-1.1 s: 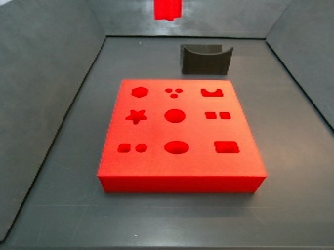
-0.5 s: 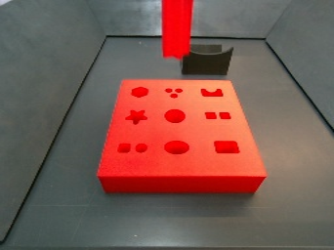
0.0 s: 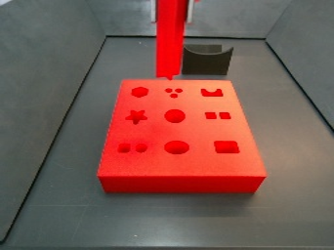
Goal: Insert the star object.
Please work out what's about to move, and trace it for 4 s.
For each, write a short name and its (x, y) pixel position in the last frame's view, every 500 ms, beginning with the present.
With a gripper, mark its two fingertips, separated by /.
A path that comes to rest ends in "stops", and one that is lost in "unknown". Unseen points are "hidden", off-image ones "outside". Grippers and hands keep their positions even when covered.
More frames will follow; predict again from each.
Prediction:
red star-shaped peg: (170, 37) (162, 46) (159, 63) (137, 83) (134, 89) (132, 93) (131, 97) (131, 102) (131, 107)
gripper: (187, 19)/(157, 18) (177, 35)/(149, 34) (172, 54)/(145, 52) (149, 73)/(124, 71) (146, 82)/(123, 79) (143, 87)/(121, 82) (141, 91)/(120, 85) (151, 107)/(131, 100) (147, 111)/(128, 104)

